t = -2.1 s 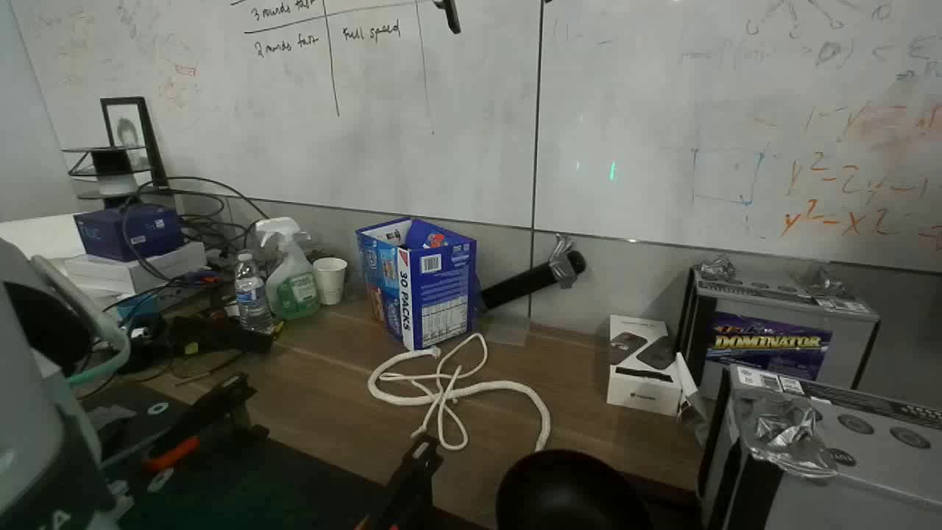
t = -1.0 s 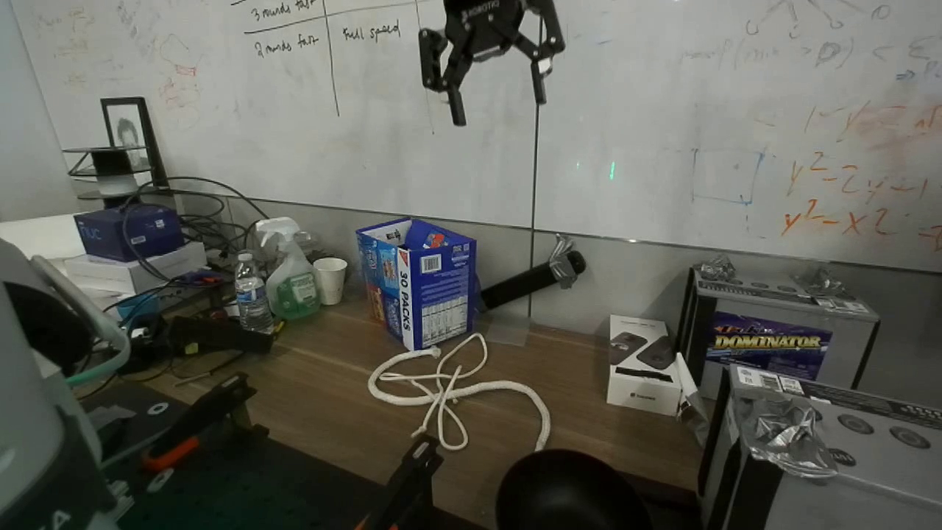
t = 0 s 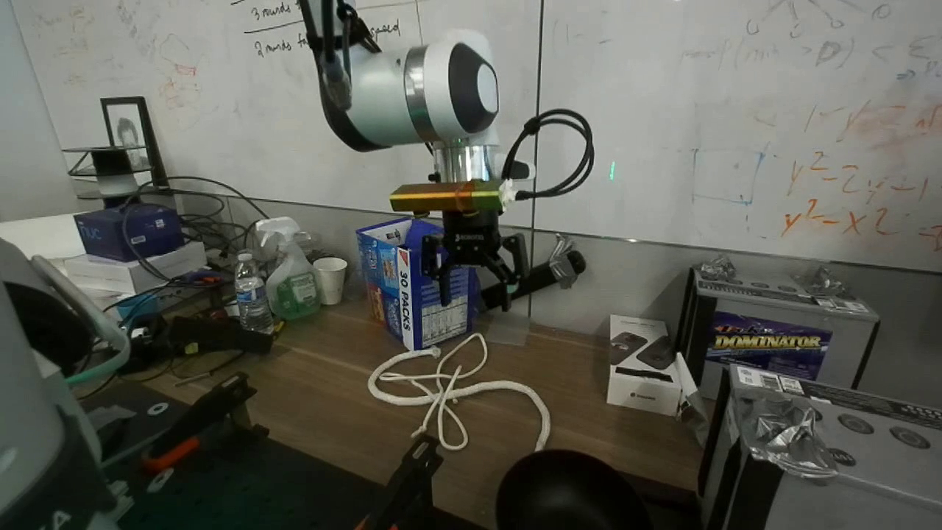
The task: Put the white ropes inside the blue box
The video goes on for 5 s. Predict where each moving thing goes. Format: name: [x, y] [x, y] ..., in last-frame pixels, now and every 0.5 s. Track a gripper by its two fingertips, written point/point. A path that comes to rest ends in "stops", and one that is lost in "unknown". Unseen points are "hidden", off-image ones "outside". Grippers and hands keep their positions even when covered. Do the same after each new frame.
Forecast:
gripper: [504, 310]/[448, 306] [500, 336]/[449, 328] [483, 365]/[432, 355] [479, 389]/[428, 379] [468, 396]/[420, 387] [457, 393]/[410, 384] [455, 401]/[409, 391] [452, 407]/[407, 395] [457, 403]/[414, 389] [461, 407]/[419, 395] [462, 408]/[419, 397]

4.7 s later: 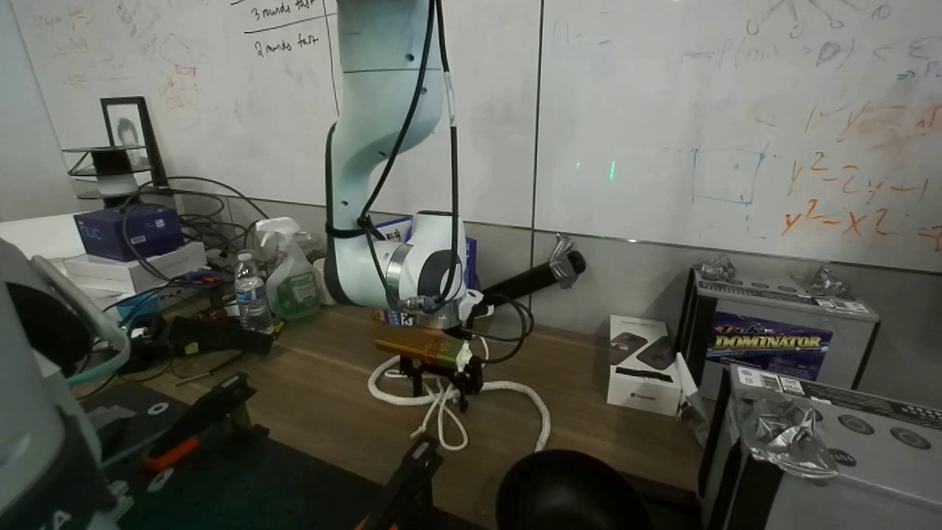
thick white rope: [458, 393] [458, 393] [457, 393] [454, 395] [449, 390] [447, 358] [456, 275] [449, 191] [428, 151] [421, 146] [421, 168]
thin white rope: [445, 390] [445, 390] [445, 390] [446, 393] [447, 386] [445, 345] [445, 258] [438, 161] [417, 117] [407, 109] [408, 137]
gripper: [461, 408]/[419, 396] [462, 407]/[419, 397] [460, 407]/[421, 397] [452, 400]/[436, 396] [454, 397]/[448, 396] [460, 333]/[454, 333] [459, 224]/[454, 224] [446, 130]/[441, 131] [424, 82]/[419, 83] [416, 76]/[412, 77] [419, 108]/[415, 110]

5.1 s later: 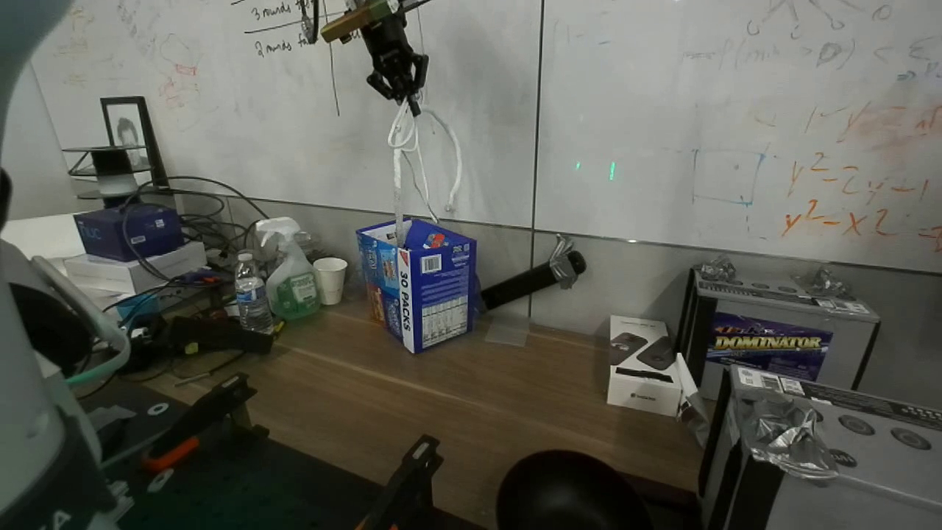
thick white rope: [421, 175] [413, 194] [398, 210] [392, 225] [396, 238] [401, 245] [407, 251] hidden hidden hidden hidden
thin white rope: [409, 146] [402, 166] [385, 182] [382, 200] [389, 213] [396, 219] [406, 224] hidden hidden hidden hidden
gripper: [418, 115]/[414, 117] [411, 135]/[406, 136] [390, 154]/[385, 155] [386, 172]/[381, 173] [391, 191]/[386, 191] [399, 193]/[395, 193] [408, 201]/[404, 201] [418, 207]/[399, 205] [439, 186]/[401, 182] [496, 116]/[453, 120] [549, 76]/[498, 87]

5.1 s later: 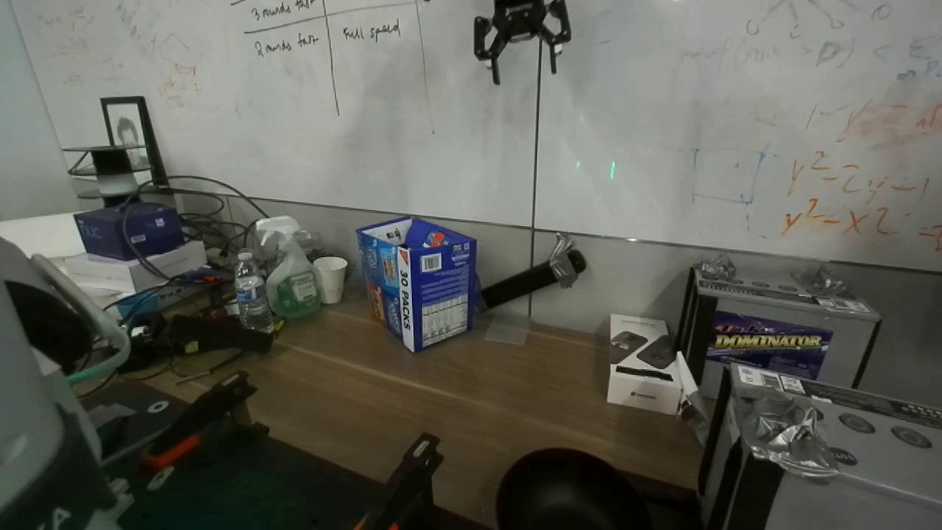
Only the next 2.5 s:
gripper: [555, 73]/[502, 84] [585, 45]/[521, 61] [606, 16]/[529, 37] [555, 55]/[459, 65] [460, 119]/[364, 119] [431, 129]/[341, 131]

